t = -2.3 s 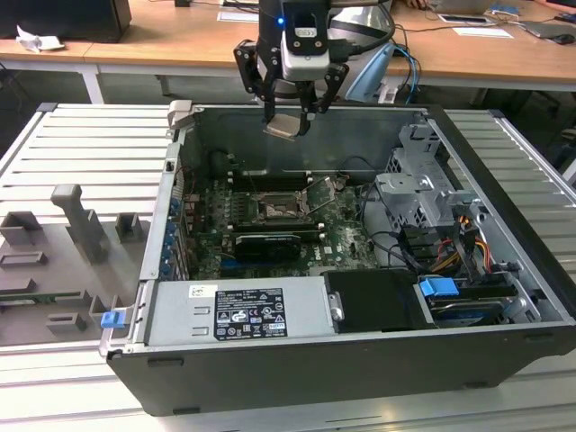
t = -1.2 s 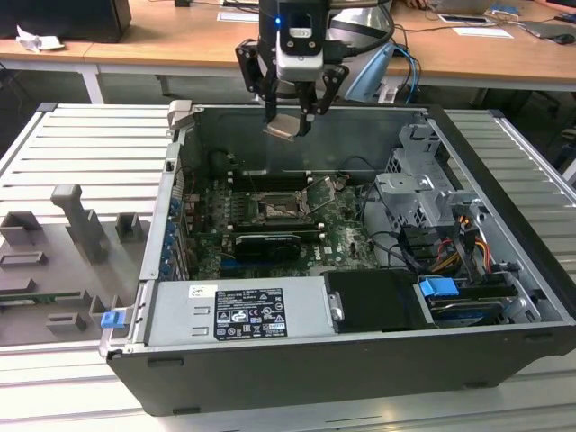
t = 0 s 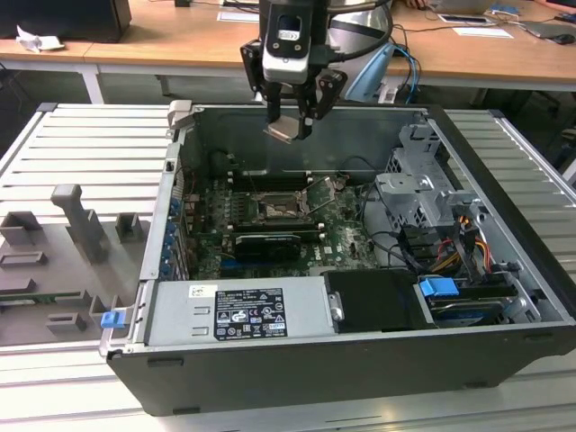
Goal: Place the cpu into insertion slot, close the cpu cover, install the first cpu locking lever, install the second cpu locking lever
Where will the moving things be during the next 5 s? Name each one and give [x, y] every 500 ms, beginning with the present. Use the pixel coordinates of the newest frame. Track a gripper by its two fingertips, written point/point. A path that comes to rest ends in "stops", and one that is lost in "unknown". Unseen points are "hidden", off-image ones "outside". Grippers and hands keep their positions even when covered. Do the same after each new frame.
silver CPU chip: [284, 129] [284, 130] [284, 131] [284, 132] [285, 133] [285, 133] [286, 134] [286, 134] [287, 135] [287, 138] [287, 141]
gripper: [303, 140]/[276, 127] [302, 140]/[276, 127] [302, 141]/[276, 128] [302, 143]/[276, 130] [302, 144]/[277, 130] [302, 146]/[279, 130] [302, 146]/[281, 131] [302, 148]/[282, 131] [301, 150]/[284, 133] [301, 152]/[286, 133] [299, 154]/[288, 135]

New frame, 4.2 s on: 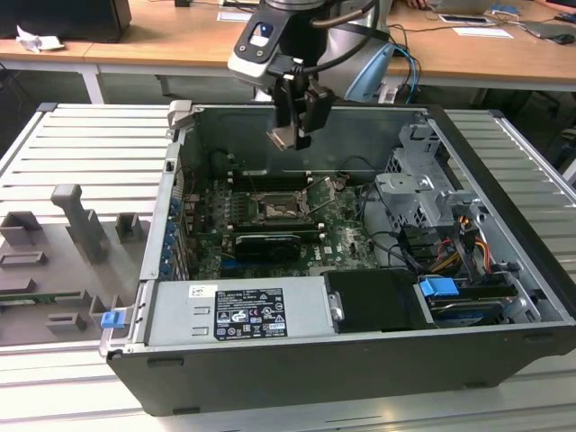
silver CPU chip: [287, 136] [287, 139] [287, 142] [286, 145] [286, 151] [285, 156] [285, 160] [285, 164] [284, 166] [284, 169] [284, 172]
gripper: [301, 151]/[285, 133] [300, 153]/[287, 134] [299, 155]/[289, 136] [297, 159]/[291, 139] [296, 166]/[291, 147] [295, 172]/[290, 153] [295, 176]/[290, 156] [294, 178]/[290, 159] [294, 181]/[289, 161] [293, 183]/[289, 163] [293, 187]/[288, 167]

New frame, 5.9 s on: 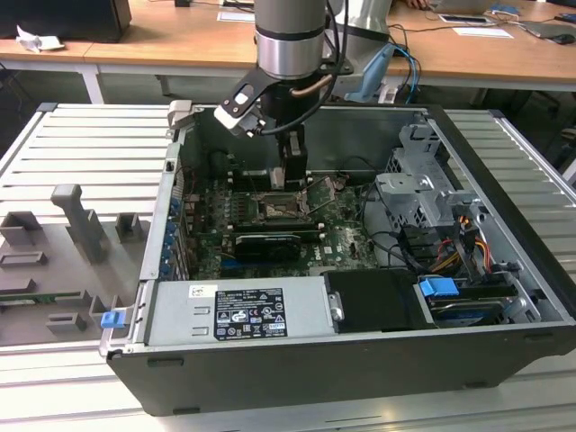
silver CPU chip: [284, 178] [283, 184] [283, 189] [283, 193] [281, 195] [280, 196] [279, 197] [279, 198] [278, 199] stops
gripper: [292, 194]/[288, 174] [292, 199]/[287, 179] [291, 205]/[286, 185] [290, 209]/[286, 189] [288, 211]/[284, 192] [287, 211]/[283, 192] [286, 211]/[283, 192] [285, 213]/[282, 194] [284, 214]/[282, 195] stops

